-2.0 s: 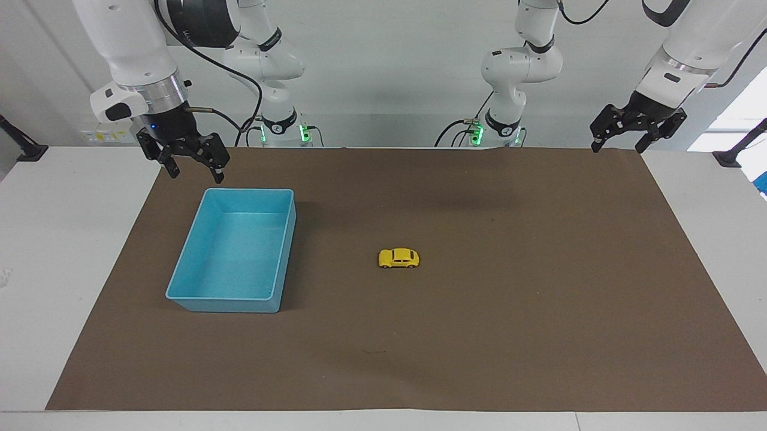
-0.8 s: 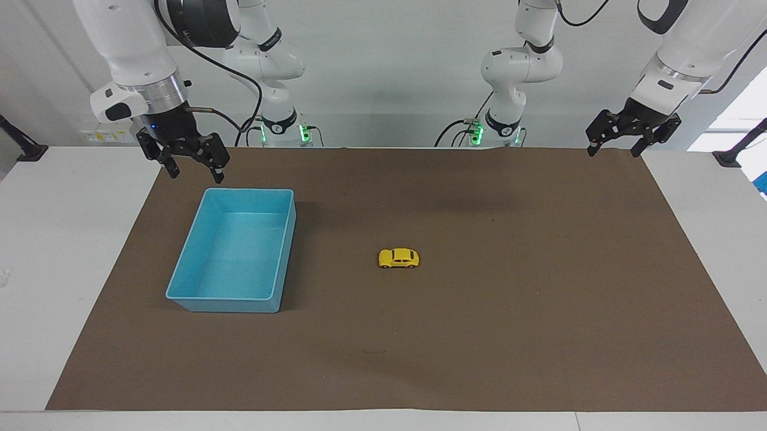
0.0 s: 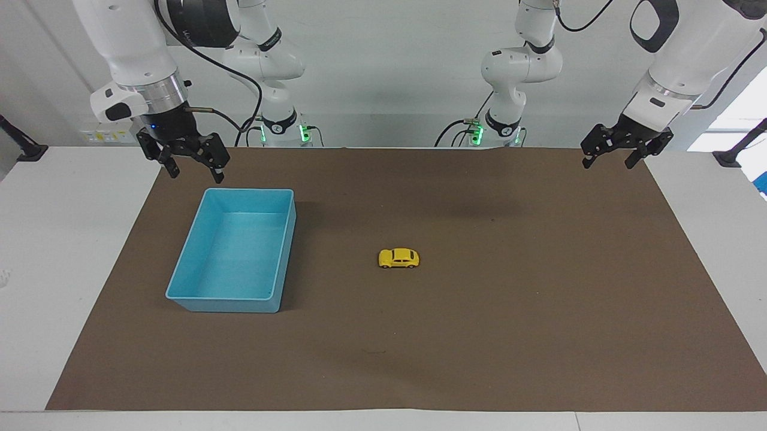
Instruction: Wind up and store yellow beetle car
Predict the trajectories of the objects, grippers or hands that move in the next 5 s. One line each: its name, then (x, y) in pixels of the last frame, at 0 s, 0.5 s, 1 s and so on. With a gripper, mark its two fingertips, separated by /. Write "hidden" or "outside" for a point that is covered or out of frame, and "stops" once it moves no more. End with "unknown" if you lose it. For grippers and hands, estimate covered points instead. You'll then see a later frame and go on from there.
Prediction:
right gripper: (586, 168)/(629, 168) (571, 189)/(611, 185) (540, 214)/(571, 198) (504, 242)/(520, 221) (484, 262)/(485, 235) (459, 262)/(459, 238) (417, 273)/(415, 250) (410, 274)/(409, 251) (407, 275)/(406, 252) (406, 271)/(406, 255) (407, 267)/(407, 257)

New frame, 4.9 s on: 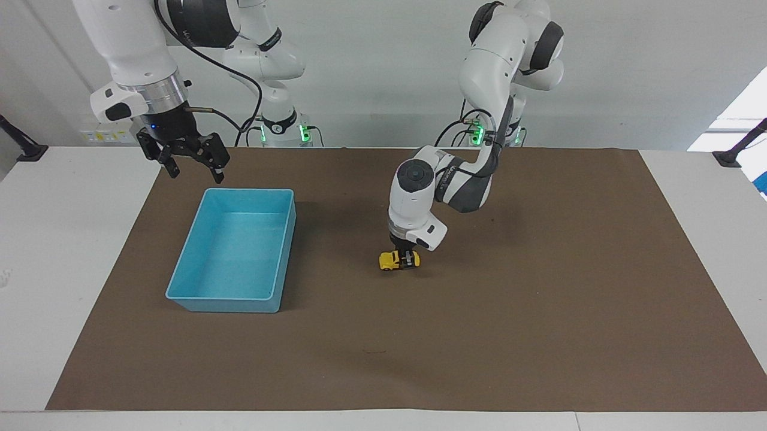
yellow beetle toy car: (399, 260) (402, 260) (421, 260) (436, 260) (449, 261) (463, 260) (446, 260) (359, 265) (311, 269) (305, 268) (304, 268)
left gripper: (174, 177)/(219, 182) (174, 177)/(219, 182) (174, 177)/(219, 182) (174, 177)/(219, 182) (174, 177)/(219, 182) (174, 177)/(219, 182) (174, 177)/(219, 182) (174, 177)/(219, 182) (174, 177)/(220, 182) (175, 177)/(220, 182) (189, 180)/(237, 180)
right gripper: (406, 267)/(406, 257) (409, 267)/(409, 257) (429, 268)/(428, 257) (445, 270)/(443, 258) (459, 272)/(456, 260) (476, 271)/(474, 258) (487, 272)/(485, 250) (497, 262)/(495, 238) (500, 262)/(498, 237) (512, 260)/(512, 234) (535, 241)/(547, 220)

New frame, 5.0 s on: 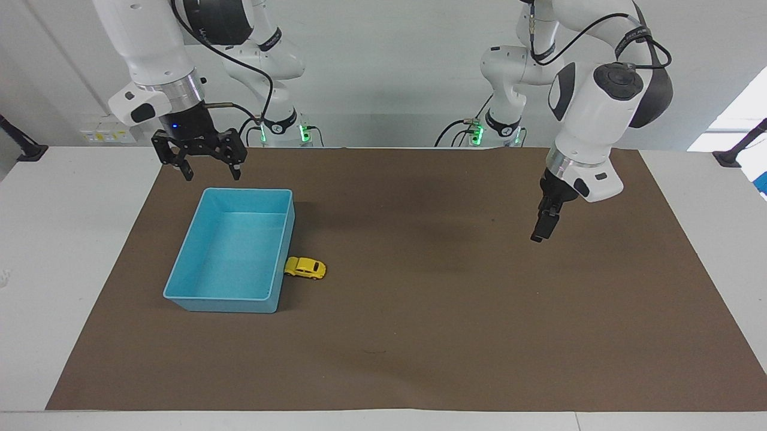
left gripper: (189, 180)/(237, 180) (208, 187)/(257, 174) (237, 213)/(275, 187) (263, 241)/(287, 208) (277, 259)/(288, 230) (287, 280)/(293, 253) (296, 285)/(301, 259) (303, 284)/(306, 261) (303, 284)/(307, 261) (304, 277)/(307, 266) (314, 275)/(316, 264)
right gripper: (536, 241)/(548, 219) (556, 231)/(579, 209) (571, 212)/(608, 203) (580, 184)/(624, 183) (582, 160)/(629, 162) (587, 150)/(634, 153) stops

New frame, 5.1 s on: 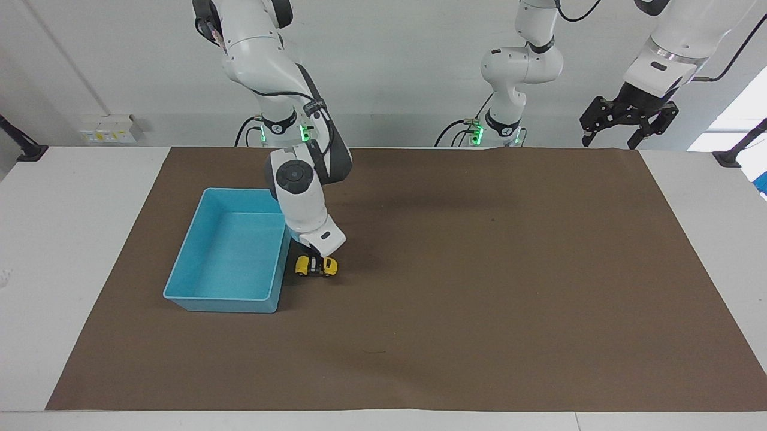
yellow beetle toy car: (316, 266) (314, 264) (310, 255) (283, 247) (246, 249) (242, 246) (242, 245) (243, 248) (247, 252) stops
left gripper: (315, 274)/(318, 263) (313, 272)/(315, 261) (306, 264)/(311, 254) (279, 257)/(285, 246) (240, 258)/(248, 248) (236, 254)/(245, 244) (236, 253)/(244, 243) (238, 256)/(246, 246) (242, 261)/(248, 251) (242, 264)/(250, 249) (235, 265)/(248, 242)

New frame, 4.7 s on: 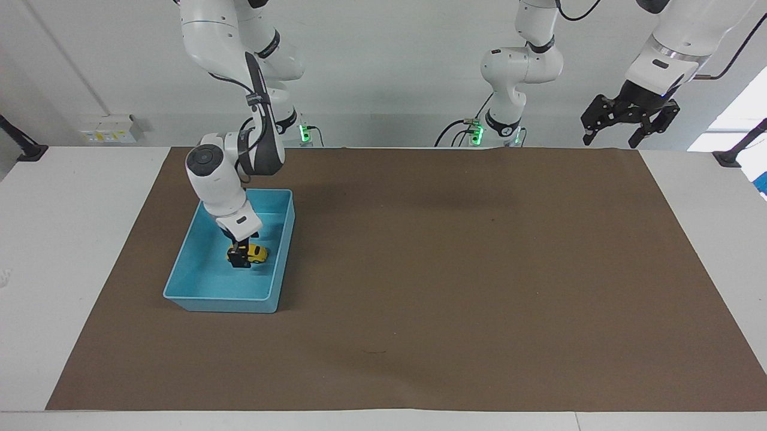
left gripper: (241, 267)/(252, 247) (232, 263)/(247, 239) (217, 247)/(240, 220) (202, 232)/(233, 202) (199, 212)/(242, 192) (198, 204)/(245, 198) (208, 196)/(252, 196) (198, 182)/(244, 182) (188, 175)/(236, 175) (179, 162)/(227, 161) (180, 163)/(229, 160)

